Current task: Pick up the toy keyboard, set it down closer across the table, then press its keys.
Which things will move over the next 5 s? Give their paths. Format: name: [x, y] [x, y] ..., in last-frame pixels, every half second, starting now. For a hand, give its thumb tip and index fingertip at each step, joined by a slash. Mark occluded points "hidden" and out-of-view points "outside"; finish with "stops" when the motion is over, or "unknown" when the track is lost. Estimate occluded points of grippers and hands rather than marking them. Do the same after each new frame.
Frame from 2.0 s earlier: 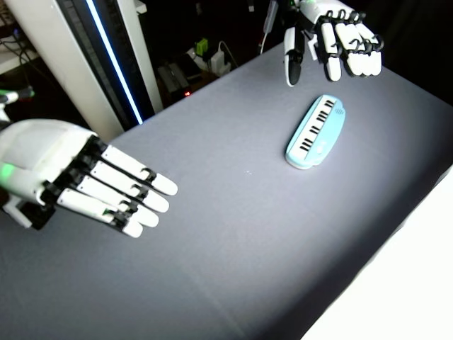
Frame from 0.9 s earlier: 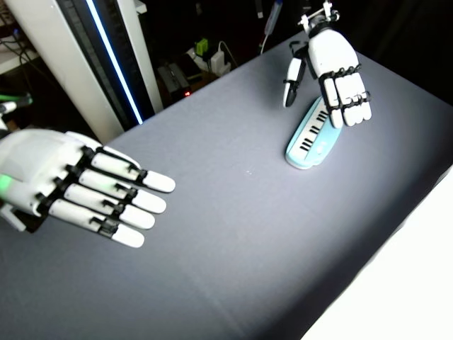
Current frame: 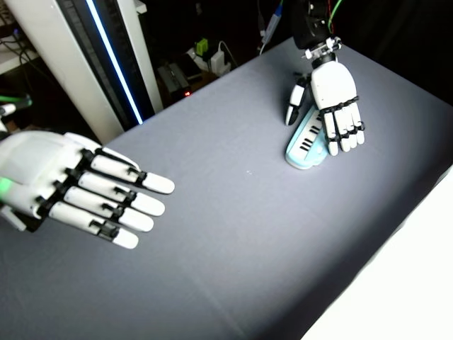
light blue toy keyboard: [316, 132] [316, 132] [315, 132] [315, 131] [315, 131] [308, 134] [299, 146] [280, 169] [261, 189] [258, 205] [258, 212]
left robot hand: [137, 168]/[172, 188] [136, 168]/[170, 188] [135, 169]/[168, 191] [135, 169]/[168, 192] [135, 169]/[168, 191] [135, 170]/[168, 193] [136, 170]/[169, 192] [137, 168]/[170, 193] [137, 171]/[170, 197] [138, 172]/[172, 197] [138, 170]/[173, 194]
right robot hand: [288, 124]/[333, 154] [290, 126]/[340, 155] [293, 127]/[336, 154] [293, 127]/[336, 151] [292, 127]/[334, 151] [285, 129]/[324, 156] [276, 137]/[311, 168] [262, 153]/[287, 194] [246, 170]/[261, 217] [239, 183]/[255, 236] [234, 174]/[263, 229]

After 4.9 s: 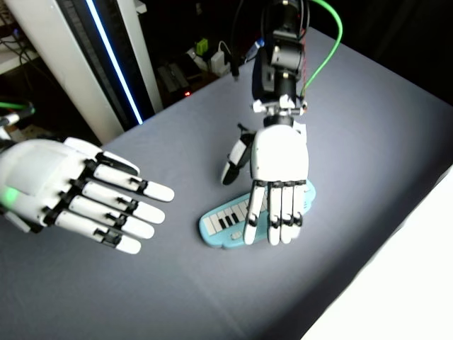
left robot hand: [137, 172]/[172, 195] [142, 164]/[178, 187] [159, 163]/[205, 181] [164, 169]/[208, 187] [164, 169]/[207, 188] [193, 181]/[229, 192] [216, 190]/[248, 196] [216, 190]/[250, 199] [219, 191]/[252, 203] [220, 190]/[252, 205] [213, 188]/[248, 206]
right robot hand: [225, 183]/[248, 242] [268, 140]/[323, 175] [303, 117]/[355, 133] [299, 118]/[347, 135] [293, 124]/[340, 144] [296, 120]/[343, 139] [298, 117]/[345, 134] stops

